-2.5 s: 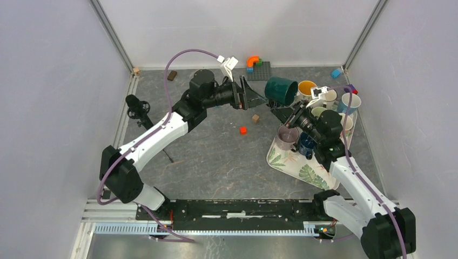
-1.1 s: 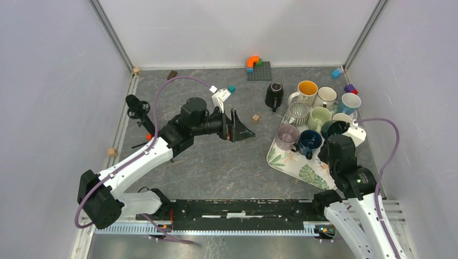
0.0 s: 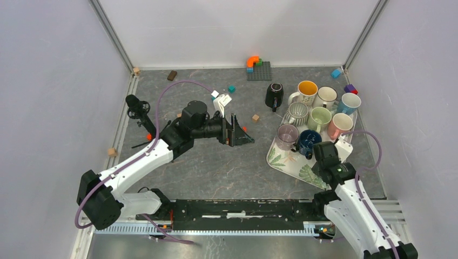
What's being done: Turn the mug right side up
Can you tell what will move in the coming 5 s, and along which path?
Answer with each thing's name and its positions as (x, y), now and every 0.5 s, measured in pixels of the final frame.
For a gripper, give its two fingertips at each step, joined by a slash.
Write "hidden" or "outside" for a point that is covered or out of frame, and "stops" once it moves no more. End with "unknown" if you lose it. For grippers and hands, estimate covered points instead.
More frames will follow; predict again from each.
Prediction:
robot's left gripper: (243, 136)/(254, 140) (243, 138)/(253, 142) (243, 138)/(253, 142) (244, 139)/(254, 143) (243, 139)/(254, 143) (233, 139)/(246, 141) (228, 140)/(242, 142) (225, 141)/(240, 142) (226, 140)/(240, 141) (227, 139)/(241, 140) (228, 137)/(242, 137)
robot's right gripper: (319, 169)/(321, 170) (320, 166)/(323, 168) (318, 163)/(324, 167) (321, 149)/(331, 155) (309, 125)/(329, 131) (281, 104)/(301, 105) (269, 96)/(287, 94) (268, 97)/(281, 95) (272, 96)/(282, 96) (273, 100)/(281, 100) (273, 101)/(276, 101)

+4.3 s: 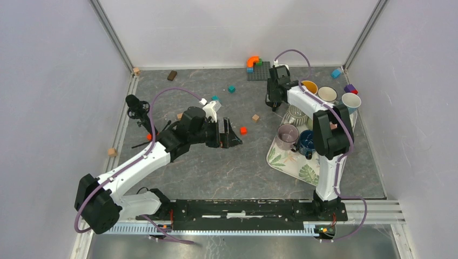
black mug with cream interior: (274, 95) (275, 93) (261, 87) (248, 78) (245, 75) (240, 77) (237, 78) (236, 80) (235, 81) (235, 82) (236, 87)
robot's left gripper: (226, 141)/(241, 142) (227, 137)/(242, 138) (229, 132)/(243, 131) (233, 116)/(243, 112) (240, 109)/(245, 104) (243, 101)/(244, 99) (243, 99)/(243, 98) (242, 100)/(242, 99) (241, 103)/(241, 102) (241, 103)/(241, 103) (240, 107)/(241, 106)
robot's right gripper: (273, 99)/(282, 98) (275, 101)/(278, 101) (265, 96)/(268, 96) (250, 88)/(252, 88) (244, 89)/(246, 89) (240, 91)/(241, 91) (237, 93)/(238, 93) (236, 94)/(237, 94) (235, 95)/(236, 95) (235, 95)/(236, 95) (239, 100)/(242, 100)

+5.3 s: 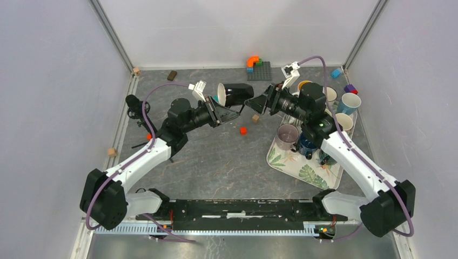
black mug with cream interior: (235, 94) (251, 115) (268, 143) (280, 156) (288, 158) (294, 159) stops
robot's left gripper: (238, 114)/(239, 113) (247, 133)/(249, 133) (259, 155)/(261, 156) (270, 162)/(273, 164) (278, 163)/(280, 165) (283, 164)/(285, 166) (283, 163)/(285, 166) (281, 160)/(287, 168) (269, 143)/(285, 158) (221, 118)/(240, 123) (209, 120)/(228, 122)
robot's right gripper: (246, 101)/(256, 98) (281, 99)/(301, 95) (313, 96)/(336, 95) (315, 96)/(337, 96) (313, 97)/(336, 96) (309, 98)/(332, 96) (305, 98)/(328, 96) (305, 96)/(328, 95) (305, 97)/(327, 95) (279, 100)/(300, 95) (265, 111)/(284, 105)

